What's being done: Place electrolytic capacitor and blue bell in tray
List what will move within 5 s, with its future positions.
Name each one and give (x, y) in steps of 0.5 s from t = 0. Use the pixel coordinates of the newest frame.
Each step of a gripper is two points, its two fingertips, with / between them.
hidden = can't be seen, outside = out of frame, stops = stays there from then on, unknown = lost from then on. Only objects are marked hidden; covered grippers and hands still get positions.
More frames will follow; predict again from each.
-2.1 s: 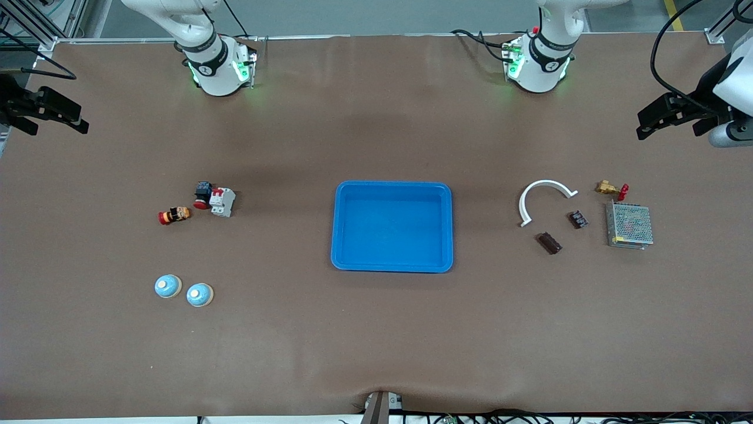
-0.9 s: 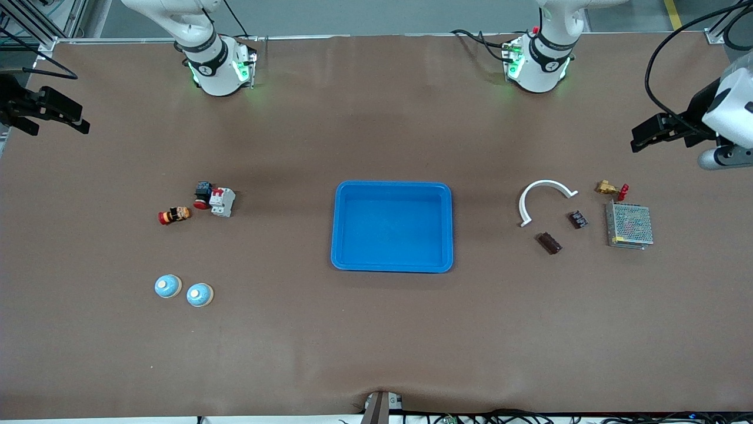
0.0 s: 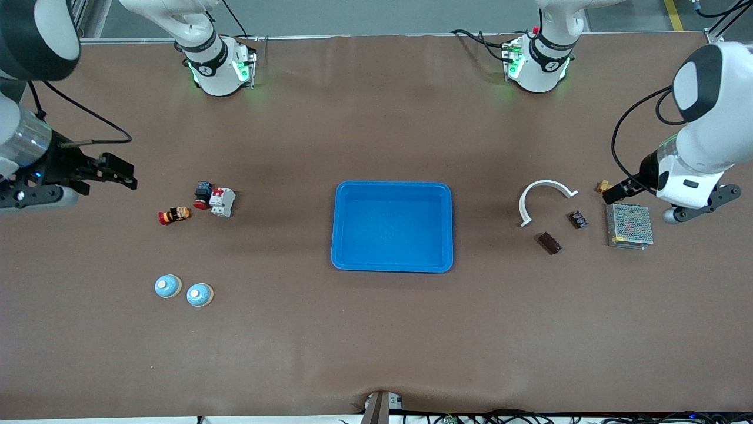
small black capacitor: (578, 219) (578, 219) (578, 219) (578, 219) (578, 219) (578, 219) (578, 219) (573, 225) (549, 227) (496, 223) (453, 219)
robot's left gripper: (606, 199)/(640, 183) (585, 209)/(614, 193) (573, 220)/(595, 207) (581, 226)/(600, 214) (574, 225)/(591, 215) (570, 223)/(585, 214) (571, 220)/(580, 215) (567, 228)/(575, 222) (546, 231)/(555, 224) (495, 224)/(505, 218) (455, 219)/(464, 212)
robot's right gripper: (91, 191)/(135, 186) (113, 223)/(154, 219) (134, 248)/(171, 245) (159, 264)/(193, 260) (171, 271)/(205, 267) (179, 281)/(212, 275) (178, 293)/(209, 277) (171, 302)/(198, 278) (178, 305)/(202, 279) (183, 305)/(205, 279) (186, 305)/(208, 280)

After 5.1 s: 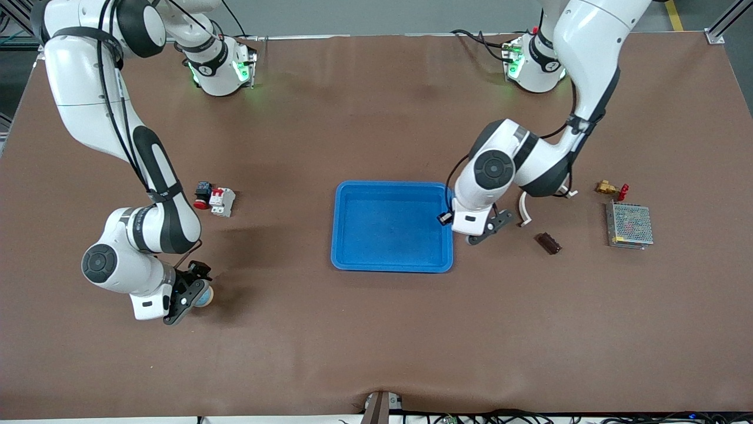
small black capacitor: (446, 218) (422, 211) hidden hidden (431, 212) stops
light blue bell: (200, 294) (200, 294) (200, 294) (200, 294) (201, 293) (203, 295) (211, 296) (241, 289) (281, 273) (317, 255) (339, 241)
robot's left gripper: (450, 218)/(459, 211) (428, 209)/(437, 202) (426, 211)/(434, 204) (419, 219)/(438, 204) (432, 231)/(457, 210) (487, 245)/(517, 224) (535, 256)/(561, 232) (551, 257)/(572, 232) (545, 251)/(563, 230) (541, 248)/(556, 231) (543, 244)/(550, 237)
robot's right gripper: (186, 305)/(208, 280) (188, 305)/(209, 279) (189, 305)/(210, 279) (190, 305)/(211, 280) (194, 304)/(212, 282) (196, 303)/(212, 285) (197, 303)/(215, 287) (234, 294)/(256, 282) (271, 274)/(295, 268) (307, 251)/(331, 249) (332, 234)/(355, 234)

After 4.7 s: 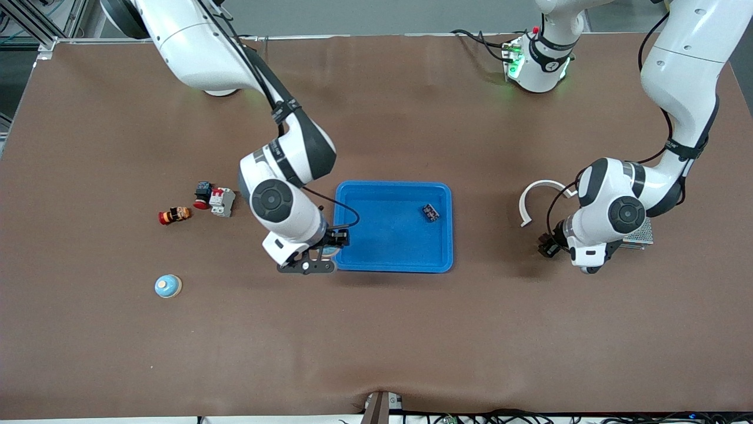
dark brown capacitor: (549, 243) (545, 245) (536, 246) (501, 243) (467, 241) (442, 240) (433, 241) (425, 242) stops
light blue bell: (328, 249) (345, 238) (359, 228) (362, 223) (365, 217) stops
robot's left gripper: (542, 247)/(555, 232) (543, 245)/(549, 237) (532, 247)/(540, 240) (510, 247)/(518, 240) (466, 242)/(474, 234) (443, 239)/(451, 231) (427, 240)/(434, 232) (420, 241)/(427, 233) (418, 245)/(432, 229) (424, 259)/(443, 234) (467, 266)/(493, 243)
robot's right gripper: (317, 244)/(341, 243) (337, 231)/(361, 231) (350, 223)/(372, 224) (355, 215)/(377, 216) (354, 213)/(376, 213) (354, 213)/(375, 213) (356, 211)/(377, 211) (358, 211)/(379, 210) (356, 210)/(380, 210) (352, 209)/(382, 208) (317, 203)/(351, 200)

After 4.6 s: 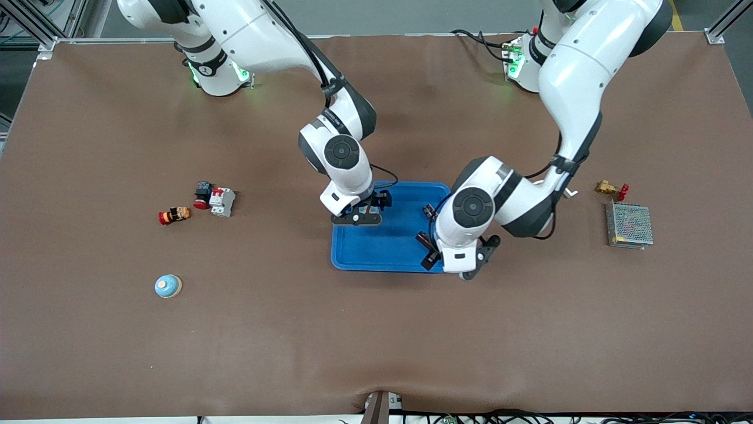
robot's left gripper: (430, 260)/(451, 235) (477, 266)/(504, 243) (532, 257)/(567, 239) (580, 236)/(623, 225) (594, 220)/(638, 210) (620, 189)/(668, 181) (651, 161)/(701, 156) (653, 148)/(704, 144) (649, 148)/(700, 145) stops
robot's right gripper: (351, 207)/(381, 206) (304, 207)/(338, 202) (230, 236)/(264, 225) (183, 260)/(215, 243) (149, 289)/(177, 264) (134, 299)/(160, 271) (139, 306)/(162, 278) (141, 305)/(162, 277) (150, 300)/(170, 273) stops

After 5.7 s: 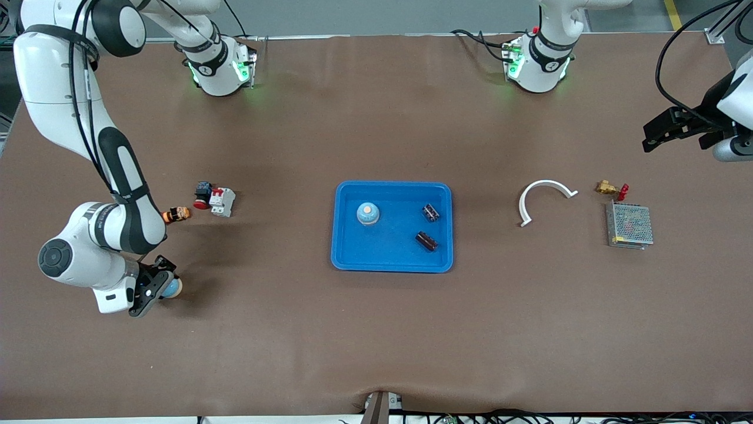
light blue bell: (169, 286) (172, 290) (187, 292) (215, 287) (251, 278) (297, 262) (339, 245) (357, 241) (361, 243) stops
robot's right gripper: (161, 296)/(175, 278) (163, 299)/(178, 281) (177, 300)/(194, 284) (204, 293)/(223, 280) (234, 283)/(255, 276) (285, 262)/(307, 259) (331, 238)/(353, 238) (347, 233)/(369, 234) (350, 237)/(371, 239) (353, 240)/(374, 241) (353, 243)/(374, 244)

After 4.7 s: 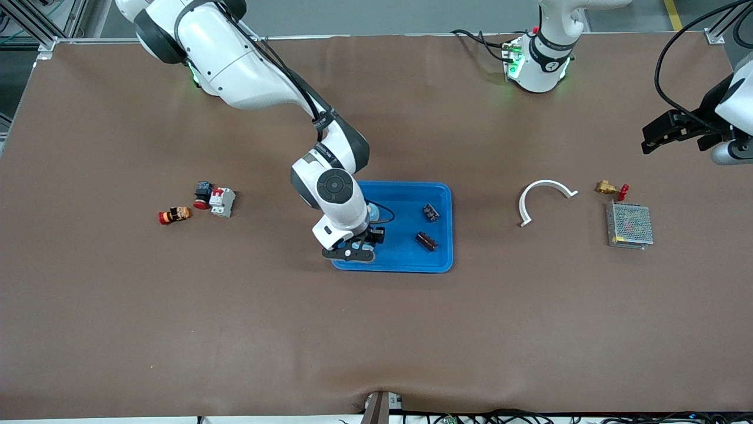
robot's right gripper: (352, 241)/(373, 243) (353, 243)/(374, 244) (352, 243)/(374, 244) (346, 245)/(376, 247) (332, 228)/(366, 230) (287, 182)/(328, 182) (188, 148)/(234, 147) (83, 141)/(131, 139) (31, 137)/(78, 136) stops

